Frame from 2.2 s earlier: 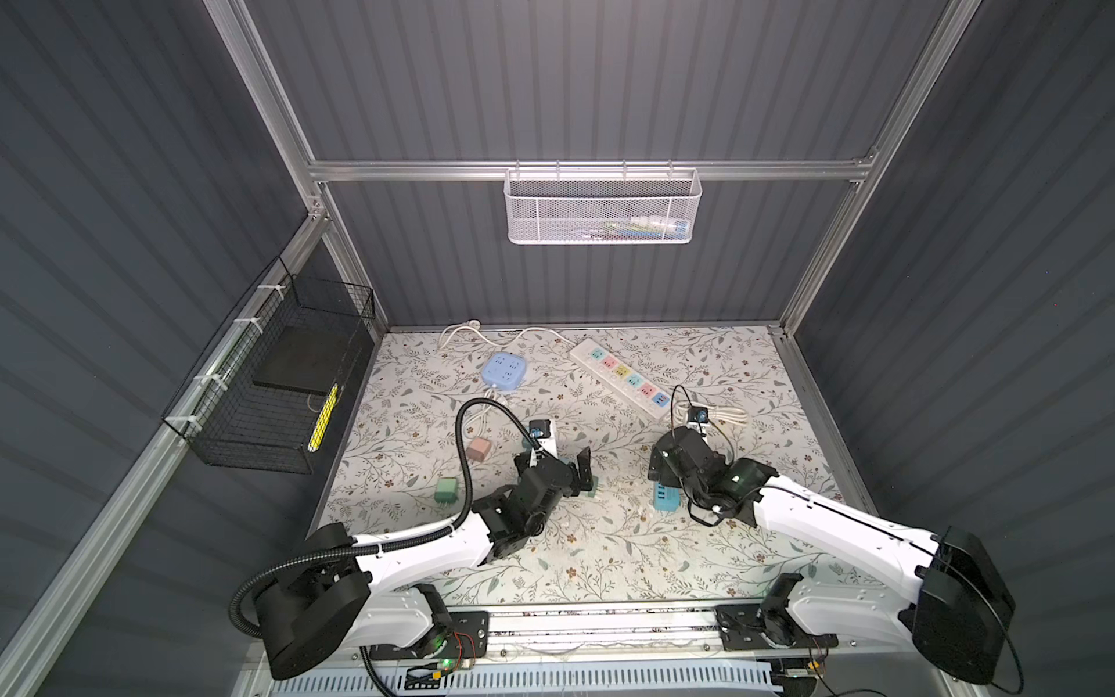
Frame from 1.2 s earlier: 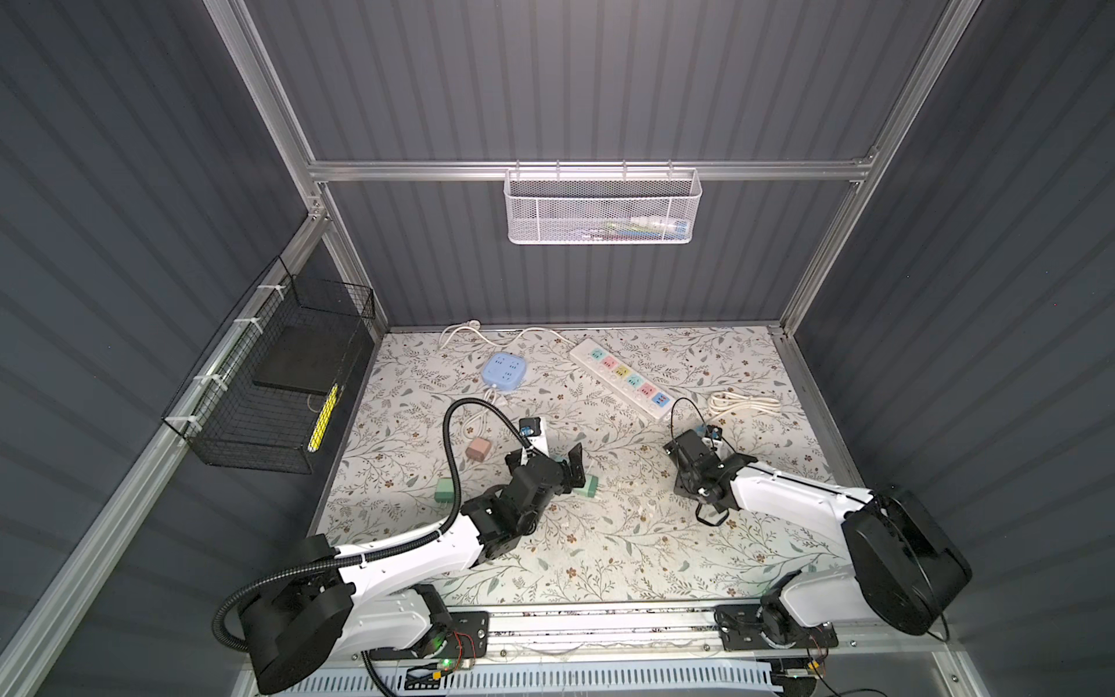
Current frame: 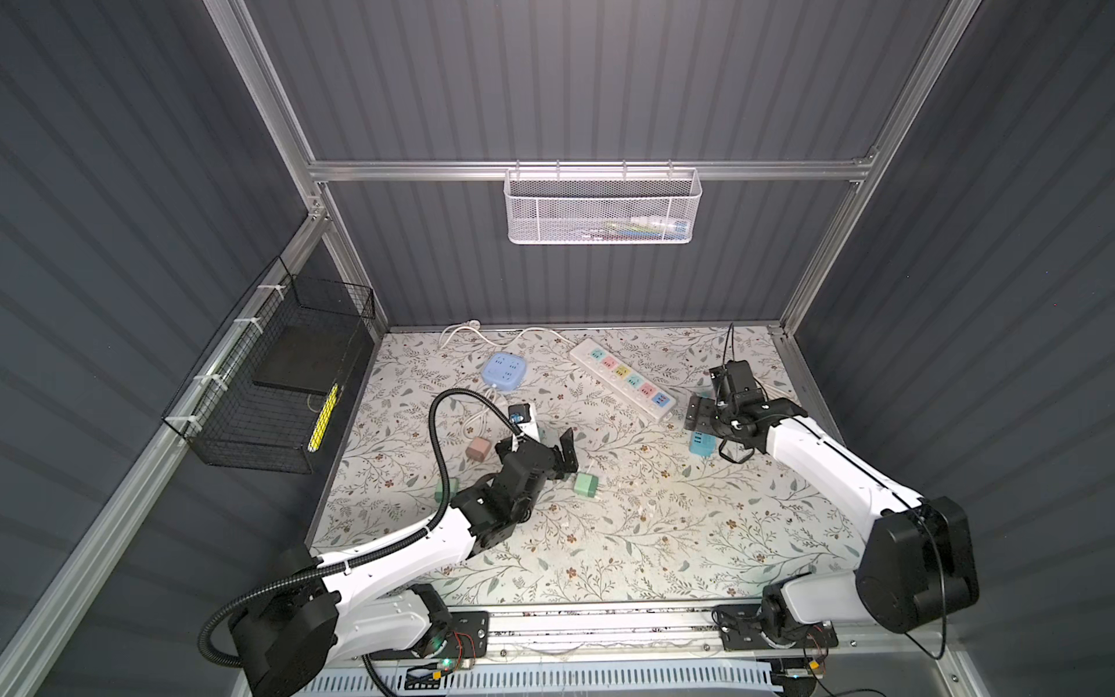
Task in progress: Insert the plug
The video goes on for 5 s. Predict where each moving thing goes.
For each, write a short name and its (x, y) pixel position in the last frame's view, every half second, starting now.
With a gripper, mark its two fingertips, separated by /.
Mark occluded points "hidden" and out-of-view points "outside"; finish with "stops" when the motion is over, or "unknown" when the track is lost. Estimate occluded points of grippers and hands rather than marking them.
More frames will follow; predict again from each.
white power strip: (622, 378) (622, 378) (622, 378) (622, 378) (622, 378) (622, 379) (617, 384) (611, 395) (627, 424) (638, 468) (639, 467)
robot's left gripper: (526, 434)/(571, 431) (522, 438)/(567, 435) (515, 436)/(561, 432) (505, 438)/(552, 433) (470, 455)/(517, 440) (484, 448)/(530, 436) (485, 442)/(531, 431) (487, 441)/(533, 430) (501, 446)/(545, 437) (520, 442)/(563, 434) (514, 427)/(556, 424)
robot's right gripper: (689, 415)/(729, 425) (715, 392)/(752, 403) (718, 412)/(753, 424) (697, 397)/(736, 406) (643, 382)/(681, 381) (629, 373)/(663, 375) (610, 405)/(643, 407) (604, 418)/(637, 412) (623, 457)/(657, 452) (625, 506)/(667, 505) (643, 472)/(682, 471)

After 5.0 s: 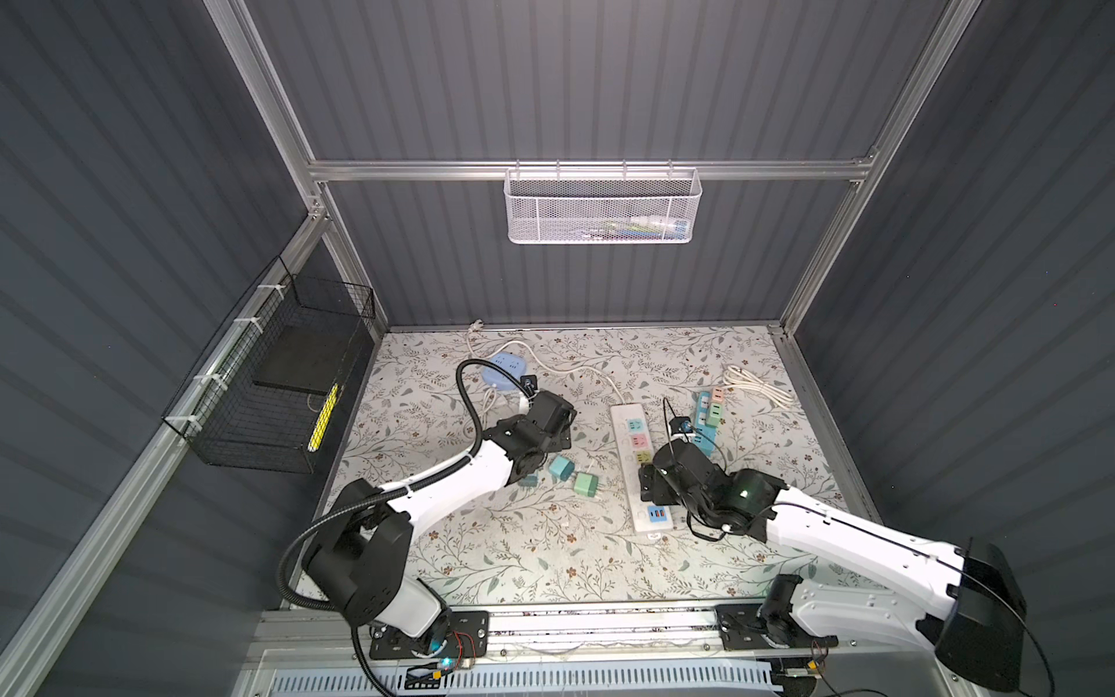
teal plug: hidden hidden hidden hidden hidden (604, 431) (636, 441) (640, 446) (641, 442) (641, 429) (639, 424)
robot's left gripper: (515, 428)/(557, 424) (519, 435)/(549, 440) (522, 442)/(546, 447) (524, 442)/(541, 444) (534, 437)/(551, 441) (593, 428)/(608, 439) (630, 437)/(643, 452) (633, 439)/(646, 454) (628, 434)/(646, 455) (550, 416)/(593, 427) (495, 444)/(540, 435)
robot's right gripper: (640, 473)/(680, 472) (663, 464)/(695, 465) (650, 467)/(680, 467) (643, 468)/(672, 467) (650, 466)/(680, 466) (664, 441)/(688, 441) (645, 433)/(665, 432) (632, 437)/(644, 437) (631, 440)/(640, 440) (641, 423)/(652, 423) (638, 413)/(649, 412)

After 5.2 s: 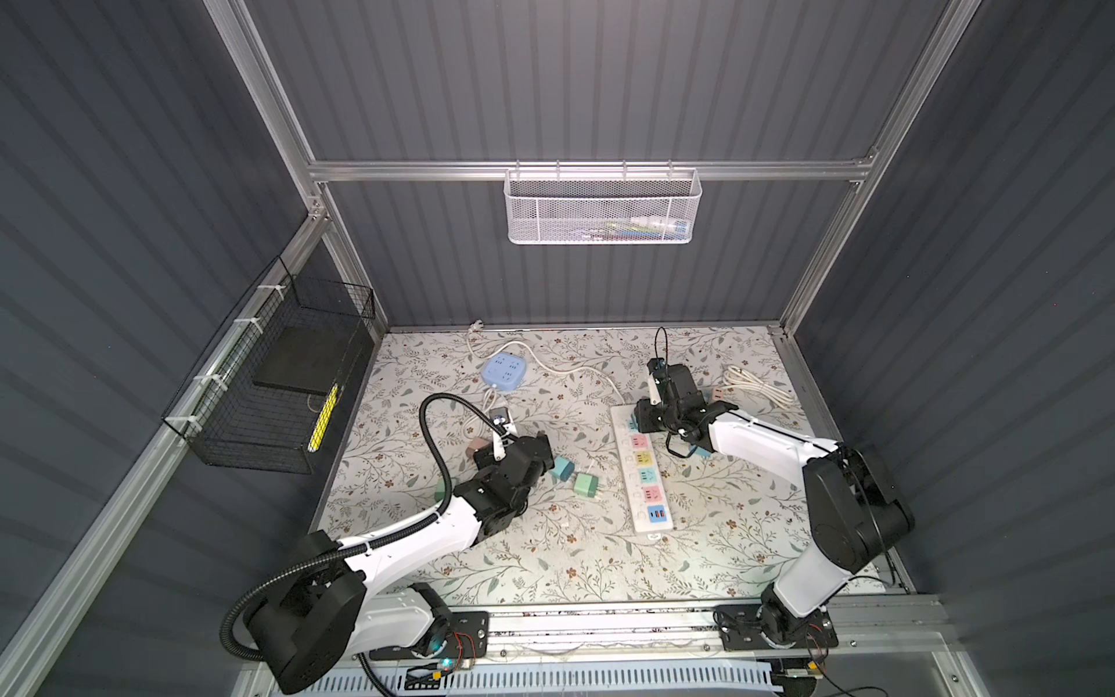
robot's left gripper: (495, 445)/(540, 435) (499, 445)/(543, 436) (501, 444)/(544, 435) (500, 445)/(544, 436) (500, 444)/(544, 435) (500, 445)/(544, 436) (501, 438)/(545, 429) (504, 437)/(548, 428) (512, 446)/(552, 441) (506, 469)/(535, 468) (517, 478)/(540, 479)
robot's right gripper: (635, 412)/(646, 411) (629, 409)/(640, 407) (632, 413)/(643, 411) (627, 415)/(638, 414) (623, 418)/(635, 417) (622, 423)/(638, 420) (624, 404)/(647, 400) (631, 415)/(652, 413) (640, 402)/(664, 401) (647, 422)/(671, 422) (648, 428)/(672, 427)

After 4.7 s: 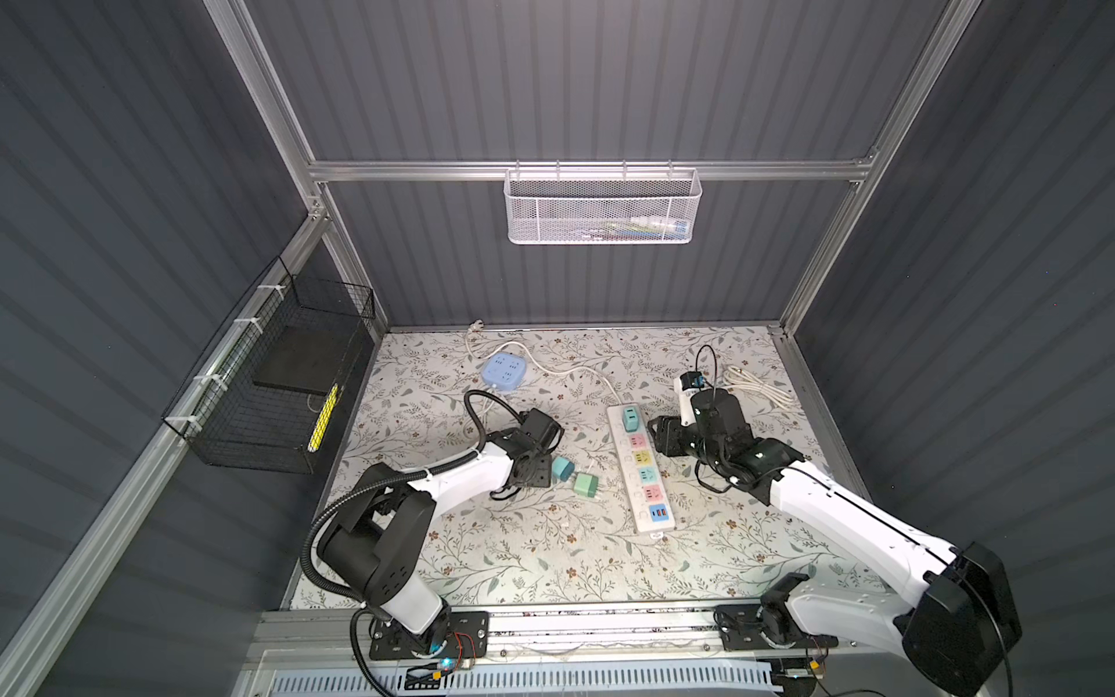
teal plug: hidden hidden hidden (611, 446) (616, 448) (620, 450) (633, 438) (643, 436) (643, 440) (640, 434) (639, 432)
robot's left gripper: (514, 472)/(542, 473) (520, 476)/(540, 478) (531, 453)/(549, 456) (596, 439)/(611, 452) (616, 440)/(630, 455) (616, 439)/(630, 455) (585, 424)/(618, 448) (499, 444)/(544, 437) (488, 450)/(530, 436) (483, 460)/(523, 444) (487, 461)/(527, 446)
robot's right gripper: (648, 425)/(672, 424) (647, 428)/(671, 428) (646, 430)/(670, 429) (648, 436)/(665, 432) (624, 444)/(637, 439) (614, 444)/(622, 442) (623, 435)/(631, 433) (645, 433)/(657, 431) (638, 436)/(649, 434) (633, 427)/(645, 425) (633, 424)/(644, 422)

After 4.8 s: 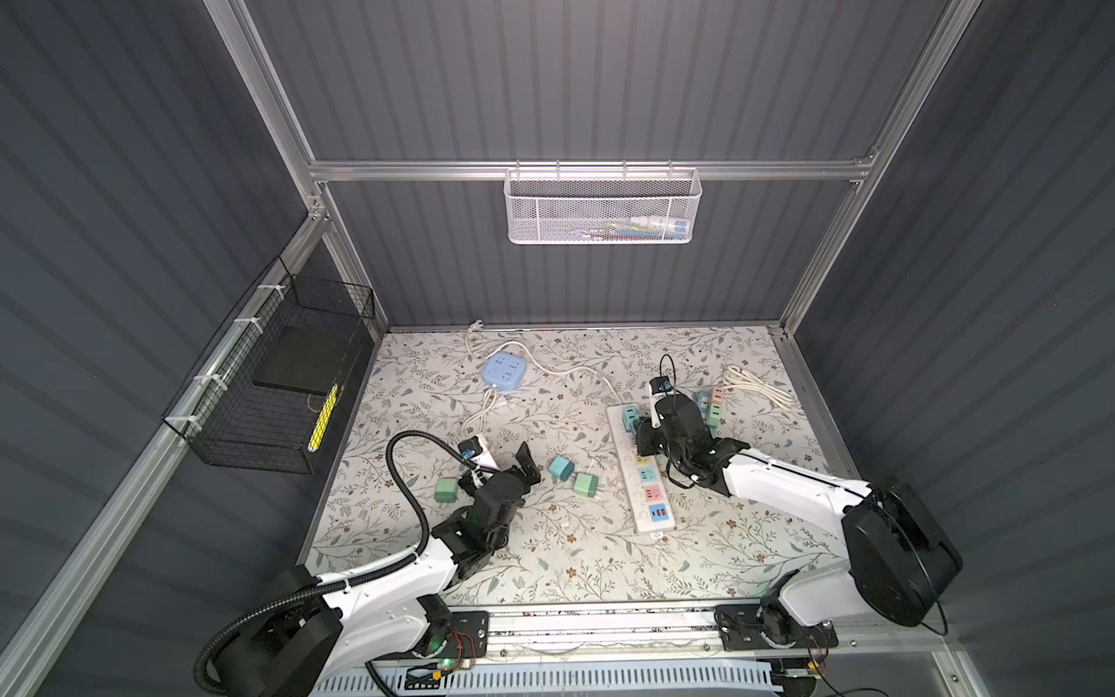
robot's right gripper: (634, 424)/(645, 422) (632, 428)/(643, 427) (632, 430)/(643, 429) (629, 433)/(641, 431) (626, 432)/(638, 431) (621, 445)/(649, 439) (626, 415)/(656, 411) (631, 439)/(659, 436) (626, 420)/(655, 418) (635, 430)/(662, 429) (636, 430)/(662, 430)

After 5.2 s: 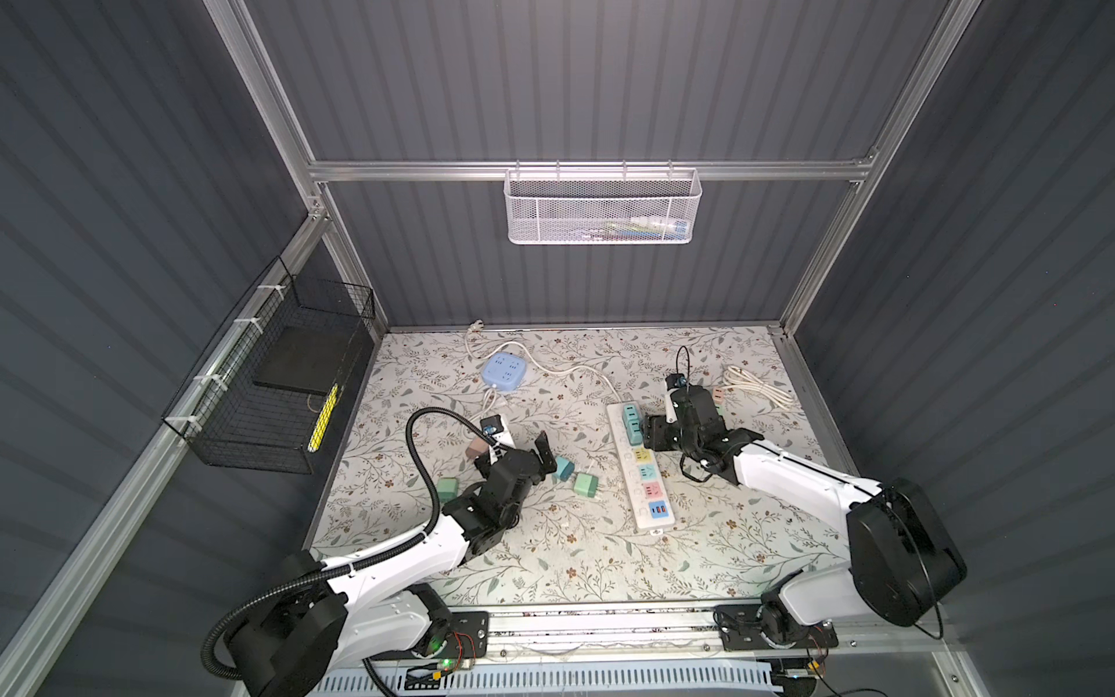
robot's left gripper: (503, 446)/(545, 435) (512, 443)/(555, 435) (535, 447)/(577, 442) (544, 456)/(583, 456) (531, 469)/(569, 471) (511, 477)/(548, 478) (522, 455)/(560, 461) (519, 454)/(557, 465) (527, 464)/(556, 474) (524, 472)/(546, 480) (535, 464)/(552, 470)
robot's right gripper: (639, 425)/(667, 424) (638, 427)/(664, 427) (646, 416)/(677, 416) (658, 434)/(691, 433) (661, 437)/(694, 437) (659, 438)/(692, 438) (661, 438)/(701, 440) (664, 441)/(693, 441) stops

